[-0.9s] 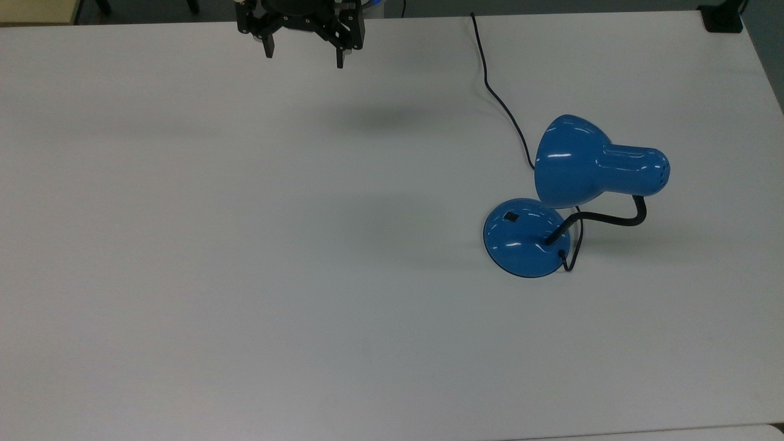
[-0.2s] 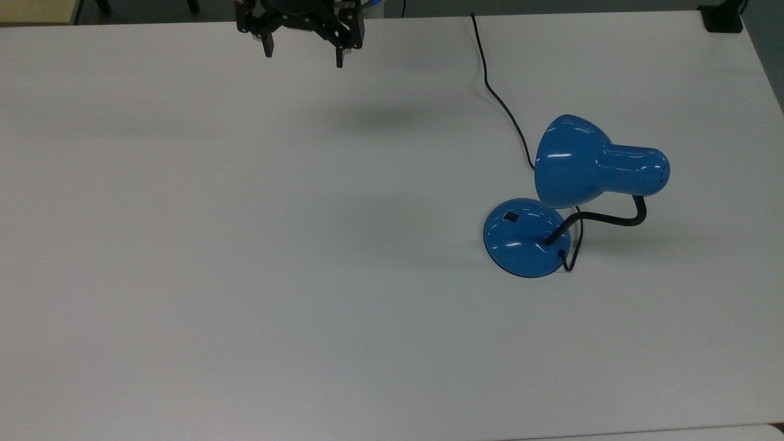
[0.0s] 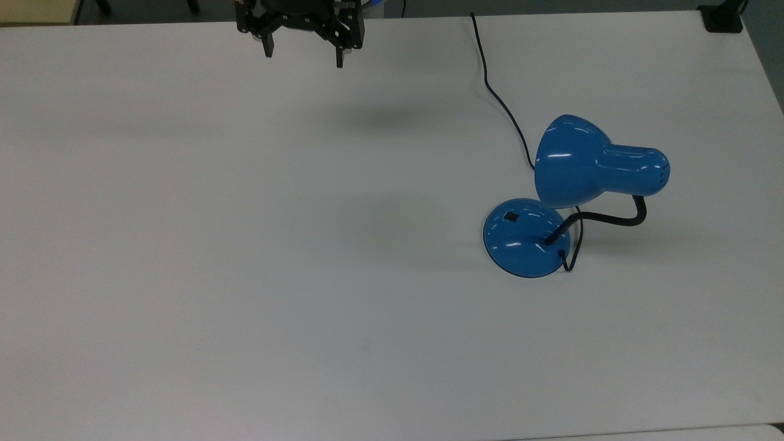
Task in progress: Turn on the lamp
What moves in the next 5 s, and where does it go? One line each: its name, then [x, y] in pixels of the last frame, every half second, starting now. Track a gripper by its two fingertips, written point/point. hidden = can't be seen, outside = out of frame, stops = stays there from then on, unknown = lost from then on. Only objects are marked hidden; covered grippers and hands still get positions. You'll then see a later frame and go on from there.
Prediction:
gripper: [274, 53]/[338, 62] [275, 53]/[339, 62] [276, 56]/[340, 62] [283, 63]/[347, 67] [306, 86]/[358, 87] [373, 96]/[374, 95] [453, 127]/[453, 127] [479, 182]/[480, 182] [493, 198]/[494, 198] [504, 206]/[505, 207] [513, 217]/[514, 217]

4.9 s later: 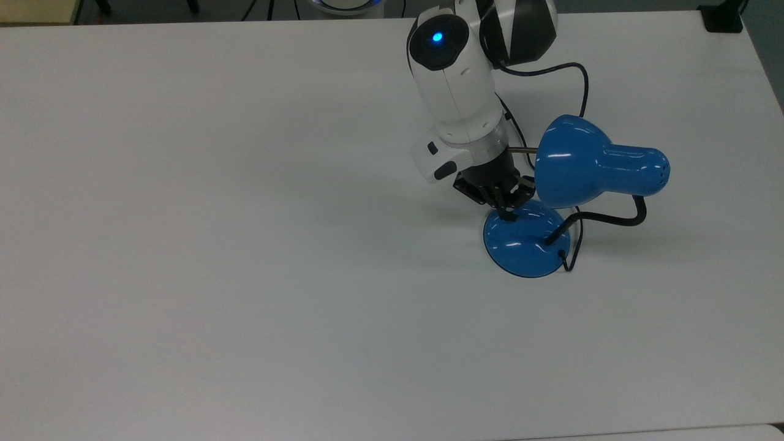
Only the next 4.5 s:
gripper: [508, 216]/[508, 216] [518, 218]/[518, 218] [518, 220]/[519, 220] [522, 223]/[522, 223] [523, 226]/[523, 226] [484, 204]/[485, 204] [383, 135]/[384, 135] [291, 88]/[327, 93] [259, 77]/[321, 84] [257, 77]/[320, 84]

